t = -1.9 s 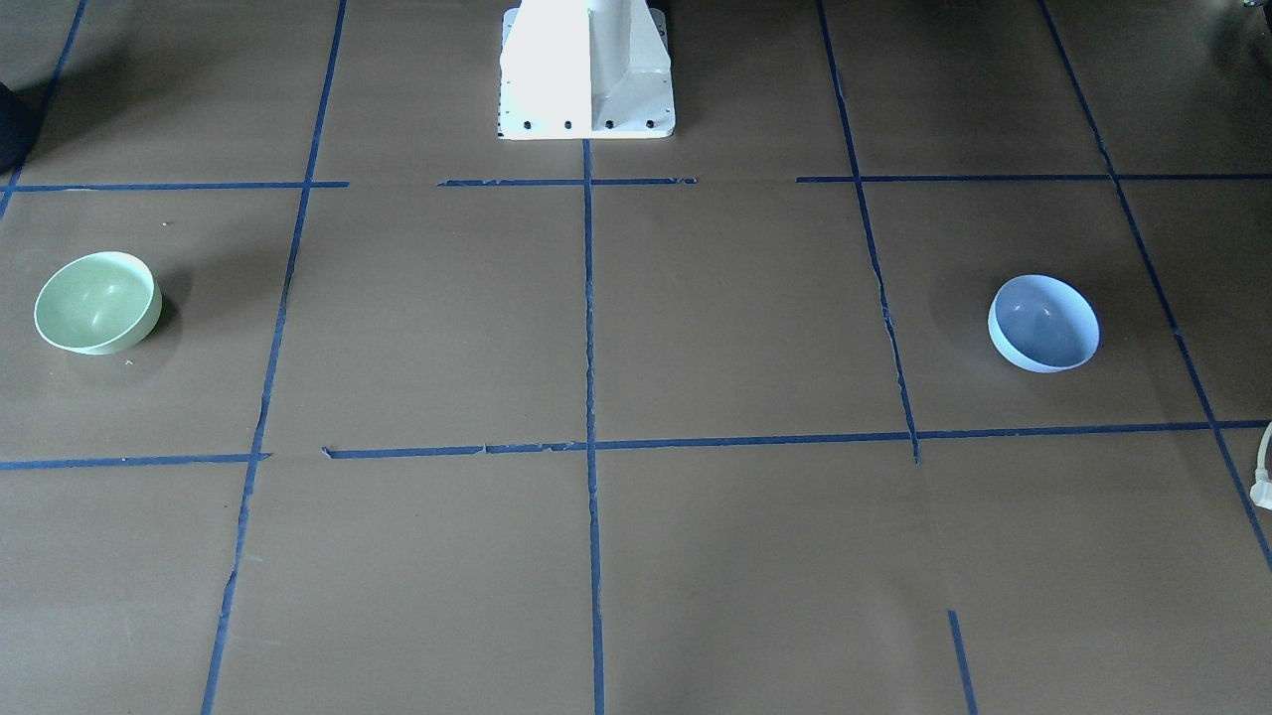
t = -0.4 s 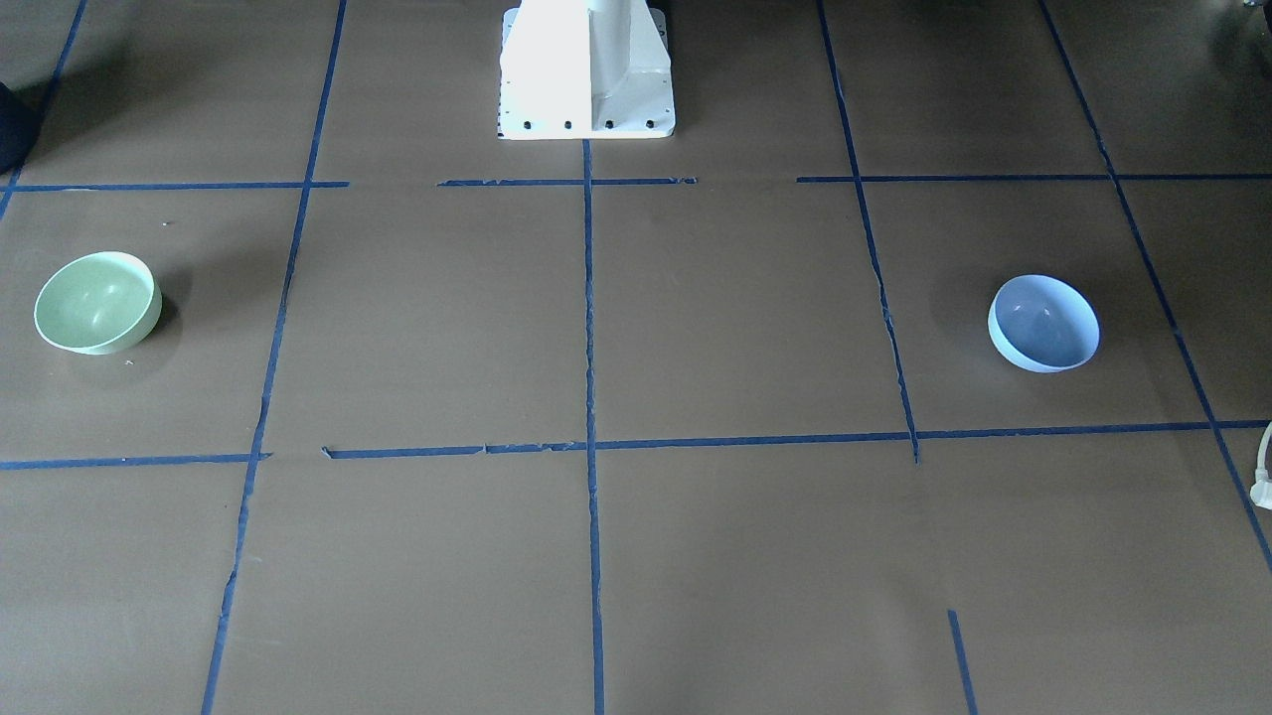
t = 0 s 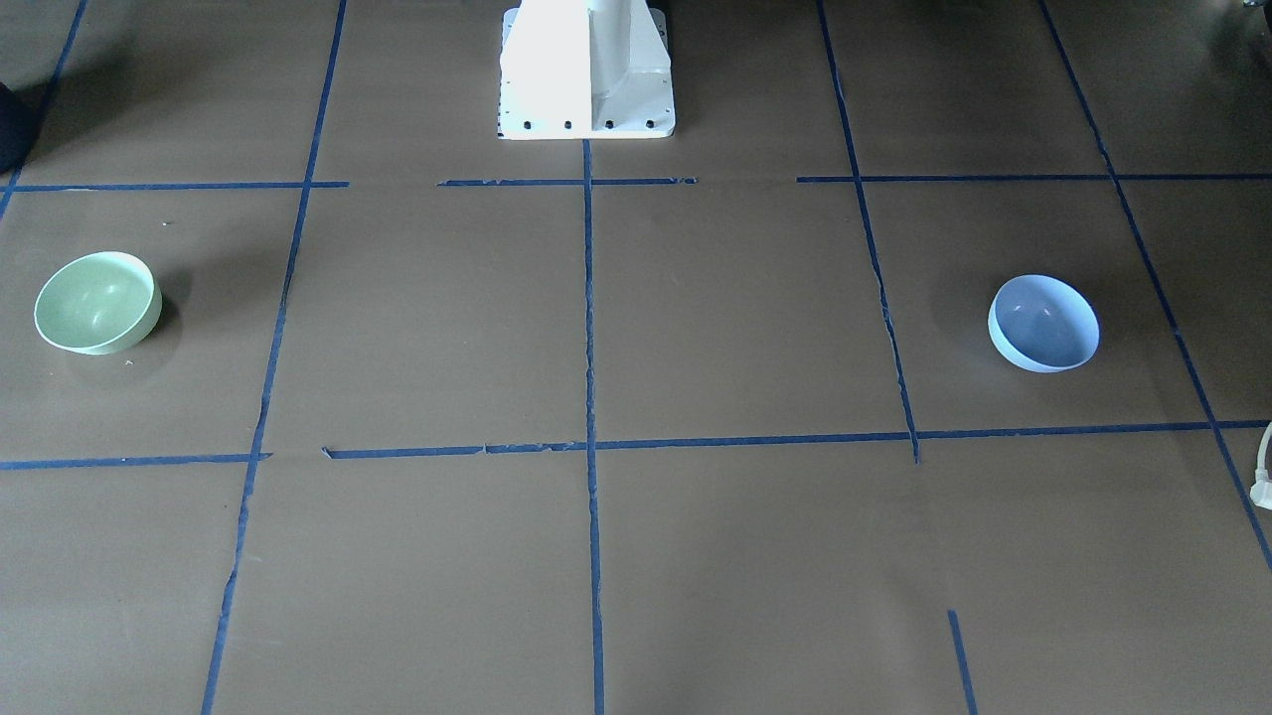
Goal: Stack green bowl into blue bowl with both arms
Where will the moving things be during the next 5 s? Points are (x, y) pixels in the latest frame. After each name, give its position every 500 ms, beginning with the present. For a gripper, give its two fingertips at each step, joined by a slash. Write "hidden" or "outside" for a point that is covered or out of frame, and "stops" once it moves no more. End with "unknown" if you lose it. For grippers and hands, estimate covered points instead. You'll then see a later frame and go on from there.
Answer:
blue bowl: (1043, 324) (1043, 324) (1043, 324) (1043, 324) (1041, 325) (993, 325) (876, 325) (759, 324) (677, 324) (628, 325) (591, 326)
robot's left gripper: outside outside/(1235, 270) (1169, 288)/(1119, 295) (1114, 304)/(1063, 309) (1096, 315)/(1053, 319) (1068, 309)/(1064, 310) (1045, 268)/(1042, 268) (831, 286)/(827, 287) (707, 316)/(704, 317) (648, 311)/(645, 312) (637, 304)/(632, 306)
robot's right gripper: outside outside outside outside outside outside outside outside outside outside (7, 297)/outside

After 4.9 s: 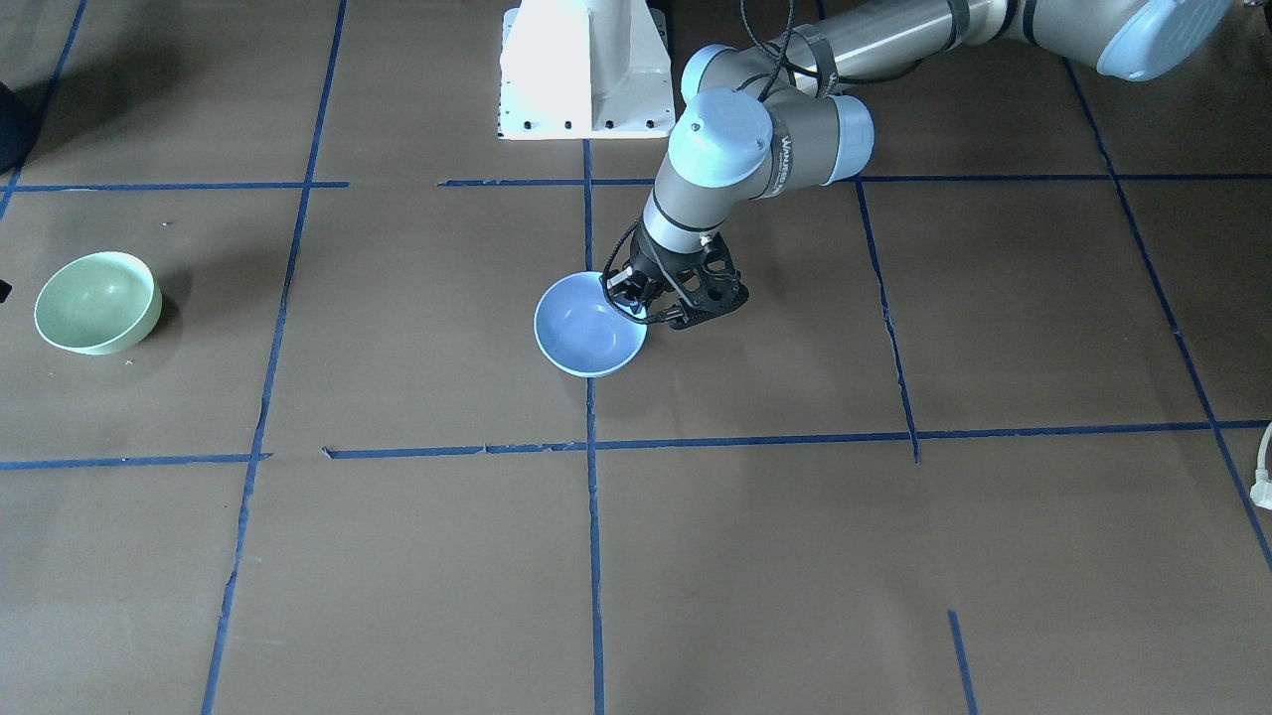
green bowl: (97, 304) (97, 304) (97, 304) (97, 304) (111, 302) (128, 300) (144, 298) (297, 281) (457, 263) (568, 261) (595, 287)
robot's left gripper: (636, 305)/(633, 306) (673, 294)/(625, 309) (757, 279)/(695, 304) (789, 278)/(729, 305) (816, 279)/(757, 304) (832, 283)/(770, 307) (951, 283)/(880, 292) (1080, 290)/(1003, 290) (1108, 288)/(1031, 289) (1156, 282)/(1079, 280) (1225, 267)/(1146, 263)
robot's right gripper: (7, 297)/outside (12, 298)/outside (48, 318)/outside (79, 322)/(22, 322) (80, 325)/(44, 324) (77, 317)/(75, 317) (112, 305)/(110, 305) (212, 290)/(209, 291) (422, 264)/(419, 264) (536, 266)/(532, 266) (560, 293)/(556, 293)

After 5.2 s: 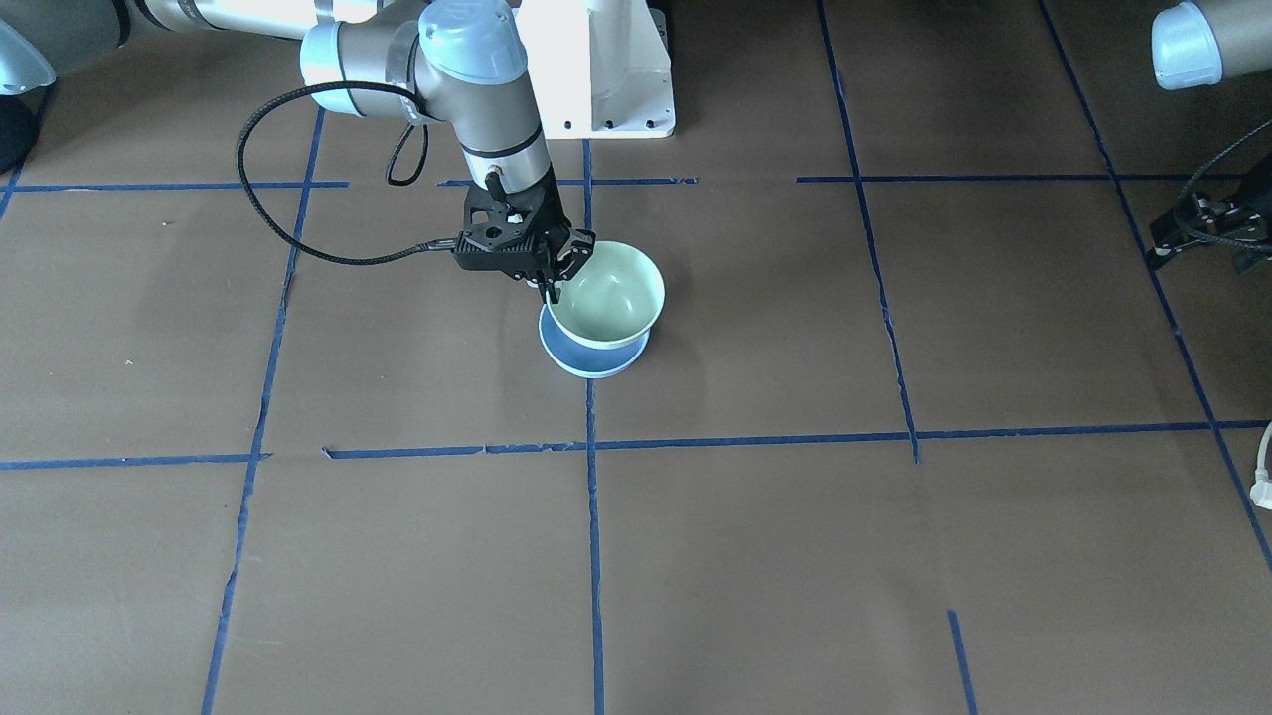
green bowl: (604, 296) (599, 304) (596, 312) stops
robot's left gripper: (1228, 267)/(1149, 263) (1228, 268)/(1150, 264) (1229, 268)/(1150, 264) (1229, 268)/(1151, 264) (1228, 271)/(1150, 268) (1232, 273)/(1155, 272) (1256, 277)/(1179, 277) outside/(1206, 270) outside outside outside
robot's right gripper: (556, 296)/(553, 296) (549, 299)/(545, 299) (551, 300)/(543, 300) (569, 299)/(521, 299) (563, 300)/(490, 299) (423, 290)/(338, 294) (186, 310)/(87, 322) outside outside outside outside

